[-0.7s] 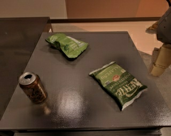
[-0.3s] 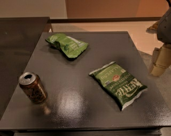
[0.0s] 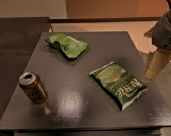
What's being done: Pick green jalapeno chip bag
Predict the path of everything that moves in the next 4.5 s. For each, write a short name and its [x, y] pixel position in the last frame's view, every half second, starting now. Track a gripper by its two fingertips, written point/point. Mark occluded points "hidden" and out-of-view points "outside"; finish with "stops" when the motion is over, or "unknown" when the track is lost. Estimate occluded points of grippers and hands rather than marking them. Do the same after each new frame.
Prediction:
green jalapeno chip bag: [118, 84] [118, 84] [118, 84] [118, 84] [118, 83] [117, 81] [117, 79] [118, 72] [119, 65] [120, 60]
robot gripper: [145, 81]/[145, 35] [130, 83]/[140, 42] [121, 86]/[135, 49] [115, 90]/[131, 56] [112, 92]/[127, 64] [111, 91]/[122, 74] [112, 88]/[116, 82] [113, 80]/[117, 75] [115, 72]/[118, 67] [116, 67]/[119, 62]

